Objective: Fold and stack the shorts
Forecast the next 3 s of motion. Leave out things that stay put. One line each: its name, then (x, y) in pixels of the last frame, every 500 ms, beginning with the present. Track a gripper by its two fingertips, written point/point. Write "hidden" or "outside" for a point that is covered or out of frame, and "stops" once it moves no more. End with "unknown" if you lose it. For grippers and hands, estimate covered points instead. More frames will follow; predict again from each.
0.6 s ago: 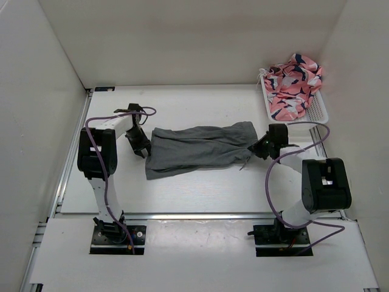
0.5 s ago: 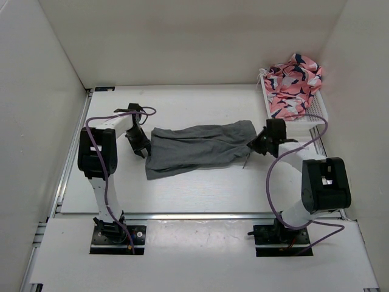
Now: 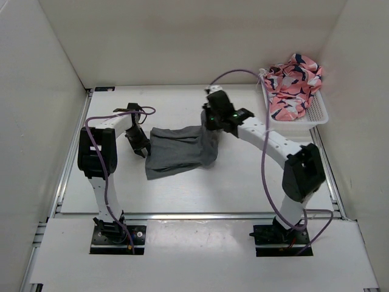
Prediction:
gray shorts: (183, 149) (175, 152) stops
robot's left gripper: (145, 157)/(149, 154) (145, 157)/(150, 154) (137, 157)/(150, 150) (135, 132)/(146, 128) (163, 139)/(163, 139) (150, 138)/(153, 138) (120, 134)/(139, 126)
robot's right gripper: (206, 124)/(207, 124) (172, 142)/(173, 141) (153, 153)/(168, 141) (201, 134)/(204, 133) (220, 139)/(223, 139) (216, 139)/(233, 140) (256, 126)/(276, 134)

